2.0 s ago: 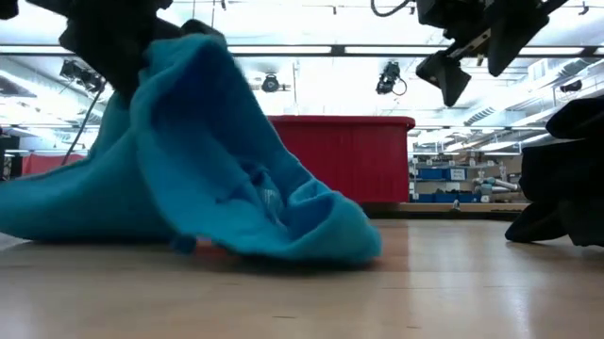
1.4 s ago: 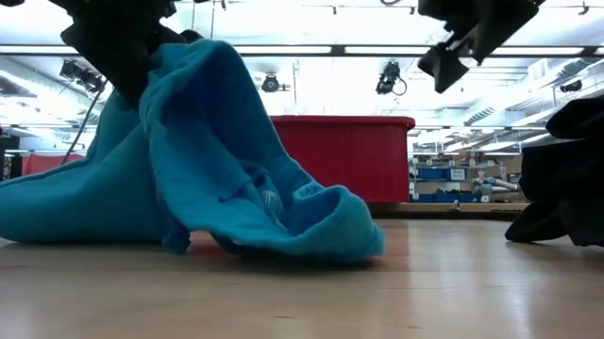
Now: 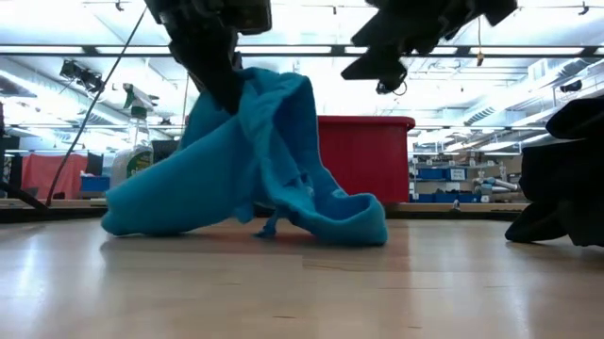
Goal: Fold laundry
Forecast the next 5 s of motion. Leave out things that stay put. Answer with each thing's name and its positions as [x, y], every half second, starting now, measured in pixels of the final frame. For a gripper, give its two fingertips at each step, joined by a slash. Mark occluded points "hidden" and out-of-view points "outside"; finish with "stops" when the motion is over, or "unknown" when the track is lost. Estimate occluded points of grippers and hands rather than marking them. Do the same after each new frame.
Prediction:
teal cloth garment: [248, 169] [257, 171] [257, 170] [260, 169] [259, 174] [259, 180] [261, 183] [259, 186] [262, 185] [278, 153] [363, 94]
robot's left gripper: [239, 116]/[239, 115] [259, 117]/[260, 116] [259, 114]/[259, 113] [263, 110]/[263, 110] [270, 107]/[270, 106] [230, 160]/[234, 149] [227, 163]/[239, 147] [162, 178]/[166, 166] [133, 213]/[131, 209] [150, 136]/[150, 136] outside
robot's right gripper: [354, 39]/[343, 73] [296, 66]/[300, 91] [287, 71]/[292, 91] [301, 95]/[298, 114] [305, 115]/[305, 116] [315, 116]/[315, 118] [325, 120]/[324, 122] [327, 125]/[327, 127] [321, 121]/[321, 123] [340, 59]/[339, 63] outside

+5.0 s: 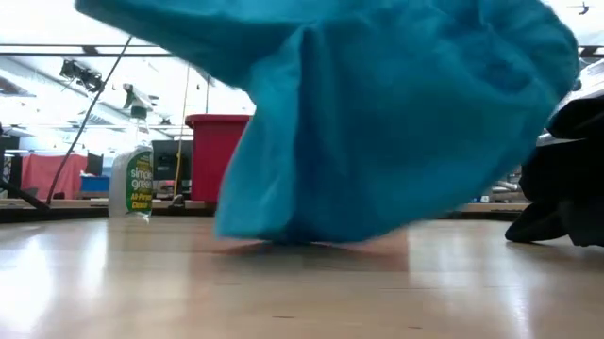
teal cloth garment: [363, 94] [308, 109] [296, 148] [314, 168] [330, 190] [331, 195] [327, 199] [324, 201] [326, 204] [329, 209] [333, 215]
robot's left gripper: outside [220, 78]/[220, 78] [213, 112]/[213, 112] [212, 110]/[212, 110] [243, 148]/[243, 148] [250, 170]/[250, 170] [267, 163]/[267, 164] [275, 158]/[275, 158] [286, 169]/[286, 169] [294, 199]/[293, 202] [286, 157]/[288, 167]
robot's right gripper: outside [336, 83]/[336, 83] [385, 132]/[384, 133] [418, 120]/[416, 123] [429, 166]/[428, 168] [430, 186]/[429, 187] [422, 209]/[422, 211] [421, 235]/[421, 236] stops

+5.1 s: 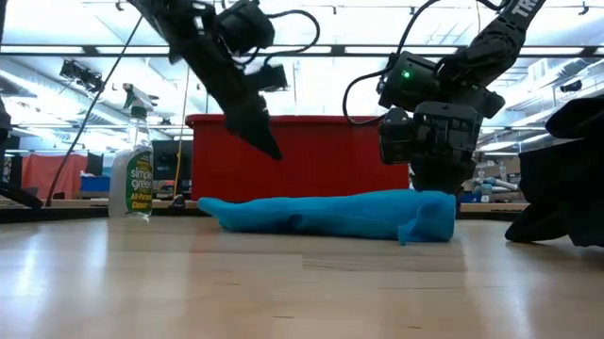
teal cloth garment: [333, 216] [333, 216] [342, 211] [342, 212] [335, 214] [331, 214] [330, 214] [330, 214] [329, 210] [327, 203] [326, 196]
robot's left gripper: [278, 154]/[280, 161] [287, 158]/[285, 152] [272, 226]/[271, 227] [270, 227]/[268, 229] [270, 227]/[267, 229] [264, 164]/[266, 157] [219, 206]/[230, 196] [216, 229]/[230, 219] [235, 224]/[244, 217] [275, 172]/[275, 172] [332, 140]/[332, 140]
robot's right gripper: [423, 232]/[423, 234] [420, 230]/[420, 232] [420, 204]/[420, 207] [432, 192]/[433, 195] [438, 213]/[447, 228] [408, 157]/[419, 176] [370, 151]/[378, 172] [362, 159]/[368, 181] [367, 223]/[370, 232] [360, 231]/[365, 235] [346, 220]/[351, 225]

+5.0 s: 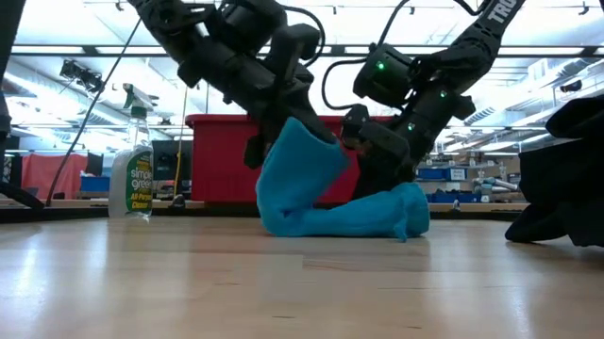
teal cloth garment: [326, 196] [333, 197] [339, 197] [351, 191] [370, 192] [378, 195] stops
robot's left gripper: [332, 140]/[332, 140] [338, 152]/[338, 152] [338, 152]/[338, 152] [356, 133]/[356, 133] [406, 146]/[406, 146] [407, 169]/[411, 164] [371, 142]/[385, 119] [331, 192]/[342, 181] [341, 188]/[343, 183] [382, 132]/[383, 115] [348, 166]/[349, 158]
robot's right gripper: [346, 220]/[351, 225] [384, 196]/[386, 202] [447, 218]/[440, 223] [415, 232]/[410, 235] [409, 230]/[406, 234] [408, 229]/[405, 234] stops

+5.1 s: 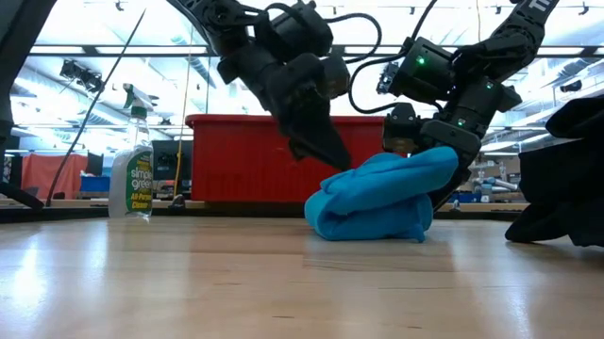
robot's left gripper: [348, 169]/[348, 162] [348, 193]/[349, 188] [365, 160]/[365, 159] [401, 93]/[401, 91] [406, 125]/[412, 111] [414, 109]/[424, 69] [381, 95]/[386, 66] [354, 165]/[362, 151] [405, 123]/[417, 100] [361, 176]/[372, 165] [356, 211]/[368, 204]
robot's right gripper: [405, 227]/[403, 233] [402, 226]/[401, 232] [402, 226]/[402, 232] [403, 226]/[402, 232] [403, 226]/[402, 232] [403, 226]/[402, 232] [402, 226]/[402, 232] [402, 225]/[402, 232] [401, 225]/[401, 231] [401, 225]/[401, 231] [440, 208]/[437, 217]

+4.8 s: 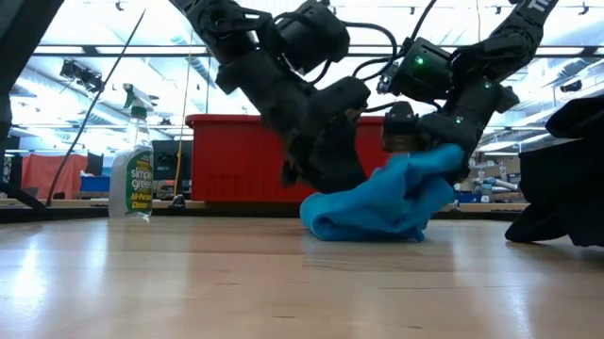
teal cloth garment: [383, 199] [377, 202] [368, 202] [370, 202] [370, 202] [364, 205] [359, 207] stops
robot's left gripper: [358, 207]/[370, 200] [353, 214]/[365, 206] [342, 221]/[353, 213] [348, 142]/[356, 133] [319, 175]/[326, 168] [317, 187]/[328, 178] [273, 212]/[283, 204] [274, 197]/[287, 185] [277, 208]/[289, 187] [285, 204]/[298, 186] [284, 206]/[301, 188]
robot's right gripper: [403, 223]/[403, 231] [497, 168]/[490, 177] [460, 142]/[458, 160] [439, 117]/[435, 133] [398, 101]/[391, 117] [363, 156]/[355, 166] [364, 205]/[364, 211] [349, 193]/[353, 201] [344, 149]/[347, 160] [372, 137]/[371, 149] [369, 208]/[372, 215]

